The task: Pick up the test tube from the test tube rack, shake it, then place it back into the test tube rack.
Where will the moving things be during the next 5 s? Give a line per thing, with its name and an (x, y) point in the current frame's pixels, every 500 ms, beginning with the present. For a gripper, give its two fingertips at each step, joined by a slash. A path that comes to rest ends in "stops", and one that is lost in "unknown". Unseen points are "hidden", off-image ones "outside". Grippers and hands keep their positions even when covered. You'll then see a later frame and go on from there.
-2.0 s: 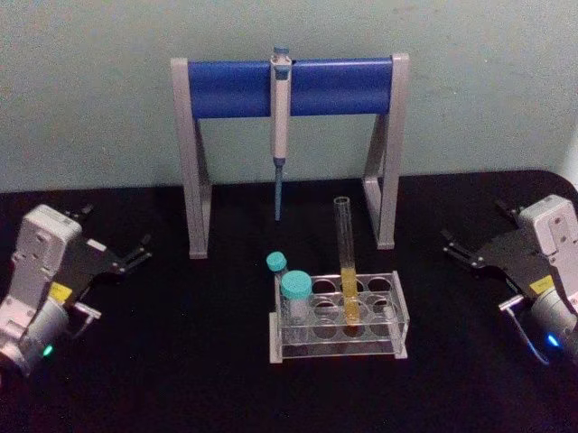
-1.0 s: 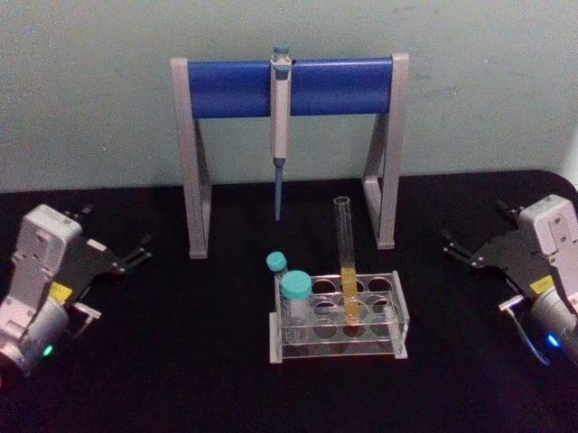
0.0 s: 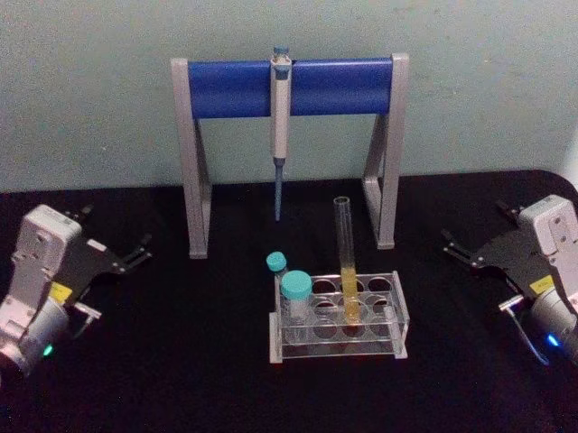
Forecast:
robot's right gripper: (448, 231)/(500, 203) (445, 235)/(497, 205) (431, 245)/(483, 214) (396, 255)/(445, 223) (361, 263)/(407, 230) (334, 258)/(377, 228) (320, 254)/(362, 223) (319, 254)/(361, 223) (325, 249)/(355, 227) (336, 242)/(347, 234) (337, 242)/(347, 234)

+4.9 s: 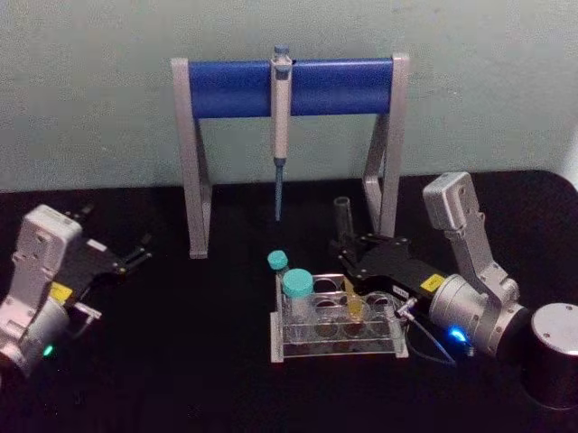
glass test tube with yellow liquid: (350, 264) (347, 262) (355, 257) (359, 231) (365, 193) (385, 179) (384, 179) (378, 180) (372, 182) (376, 182) (400, 195)
robot's right gripper: (337, 242)/(347, 234) (335, 240)/(345, 232) (344, 239)/(355, 230) (349, 216)/(361, 208) (356, 172)/(367, 164) (372, 158)/(384, 150) (387, 187)/(399, 179) (339, 187)/(351, 178) (358, 165)/(370, 157) (363, 165)/(375, 157) (393, 172)/(406, 165)

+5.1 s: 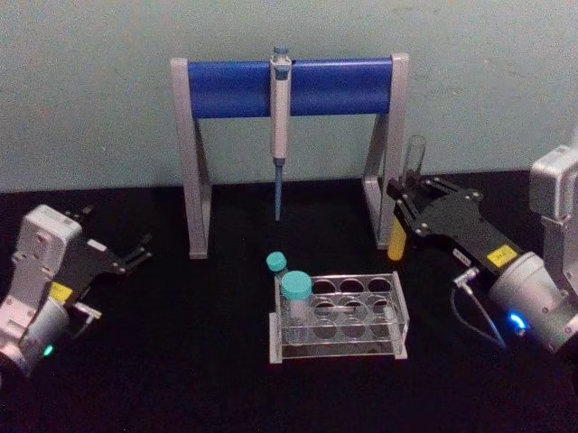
glass test tube with yellow liquid: (406, 198) (368, 225) (366, 201) (371, 190) (383, 197) (396, 210) (350, 211) (368, 186) (376, 187) stops
robot's right gripper: (396, 179)/(409, 172) (360, 206)/(372, 197) (343, 182)/(354, 174) (364, 172)/(376, 165) (374, 170)/(386, 163) (388, 191)/(400, 184) (342, 193)/(354, 185) (359, 167)/(371, 160) (368, 167)/(380, 160) stops

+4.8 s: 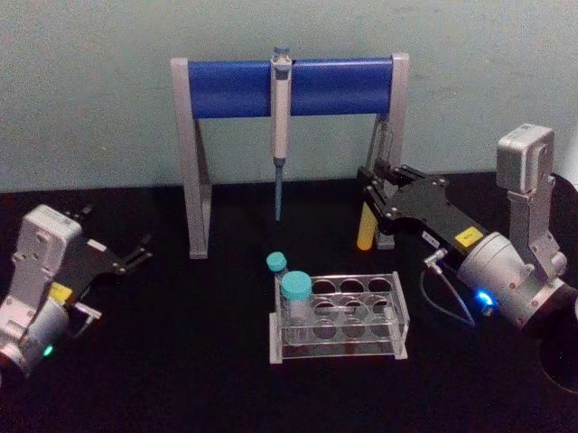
glass test tube with yellow liquid: (375, 187) (371, 193) (366, 213) (362, 226) (361, 234) (360, 243) (358, 254) (357, 265) (357, 270) (357, 271) (351, 267)
robot's right gripper: (366, 168)/(378, 161) (363, 174)/(374, 166) (357, 195)/(368, 187) (352, 208)/(363, 200) (351, 212)/(362, 204) (350, 224)/(361, 217) (348, 238)/(359, 230) (347, 246)/(358, 239) stops

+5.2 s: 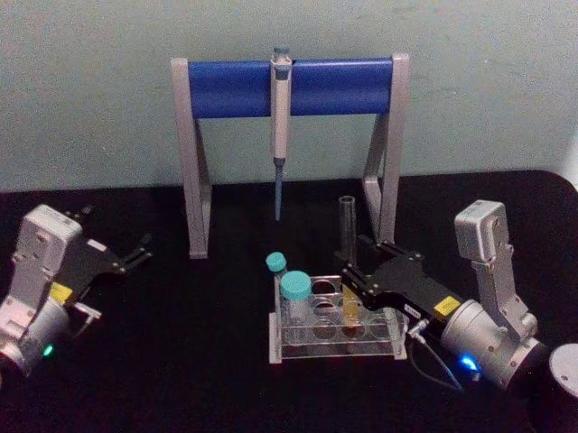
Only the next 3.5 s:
robot's right gripper: (342, 252)/(361, 239) (332, 259)/(371, 232) (334, 261)/(377, 231) (410, 251)/(463, 229) (427, 280)/(481, 265) (419, 296)/(472, 282) stops

